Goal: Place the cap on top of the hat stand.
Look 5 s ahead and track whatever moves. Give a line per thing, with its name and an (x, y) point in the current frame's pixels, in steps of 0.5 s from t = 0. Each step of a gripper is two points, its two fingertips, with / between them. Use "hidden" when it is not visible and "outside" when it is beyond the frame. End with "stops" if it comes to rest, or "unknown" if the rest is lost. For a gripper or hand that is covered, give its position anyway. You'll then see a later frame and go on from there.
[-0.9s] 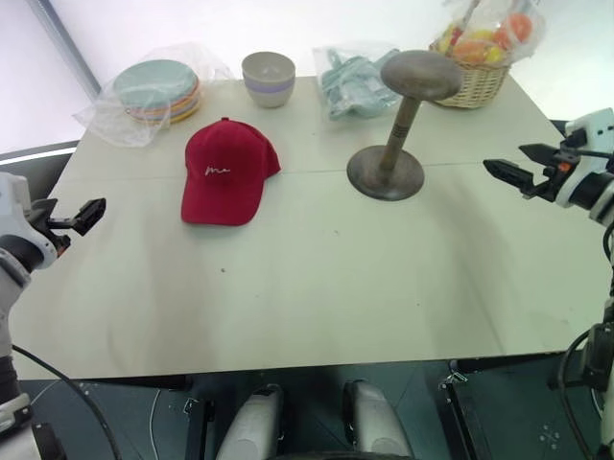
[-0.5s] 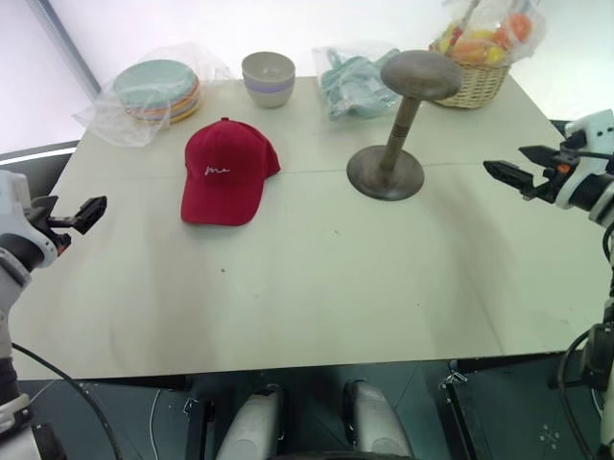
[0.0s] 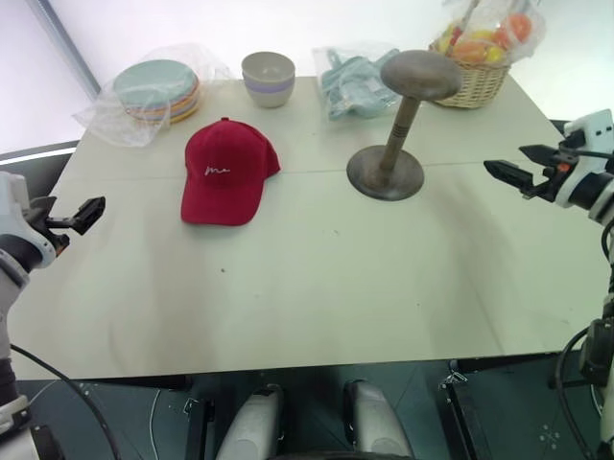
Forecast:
red baseball cap: (228, 171) (228, 171) (228, 171) (228, 171) (231, 170) (251, 154) (310, 91) (368, 27) (402, 27) (413, 60) (425, 94)
left gripper: (104, 198)/(56, 197) (111, 216)/(70, 194) (129, 230)/(102, 185) (185, 238)/(182, 200) (215, 220)/(211, 193) (236, 190)/(236, 181) (297, 116)/(296, 108) (358, 42)/(356, 35) (401, 48)/(398, 39) (419, 85)/(421, 68) (438, 123)/(444, 97)
right gripper: (485, 162)/(519, 148) (457, 141)/(477, 126) (431, 126)/(438, 110) (426, 143)/(437, 122) (429, 145)/(444, 125) (438, 136)/(457, 117) (487, 109)/(512, 91) (535, 83)/(567, 66) (552, 72)/(589, 55) (551, 77)/(589, 60) (550, 82)/(588, 66)

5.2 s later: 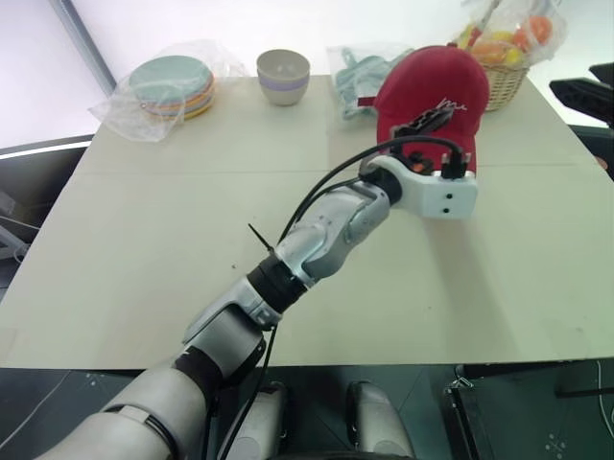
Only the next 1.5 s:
red baseball cap: (430, 107) (428, 111) (425, 117) (423, 121)
left gripper: (445, 138)/(453, 108) (370, 109)/(361, 84) (277, 64)/(247, 48) (203, 28)/(156, 19)
right gripper: (550, 84)/(588, 68) (544, 90)/(582, 73) (537, 97)/(574, 80) (531, 103)/(568, 85)

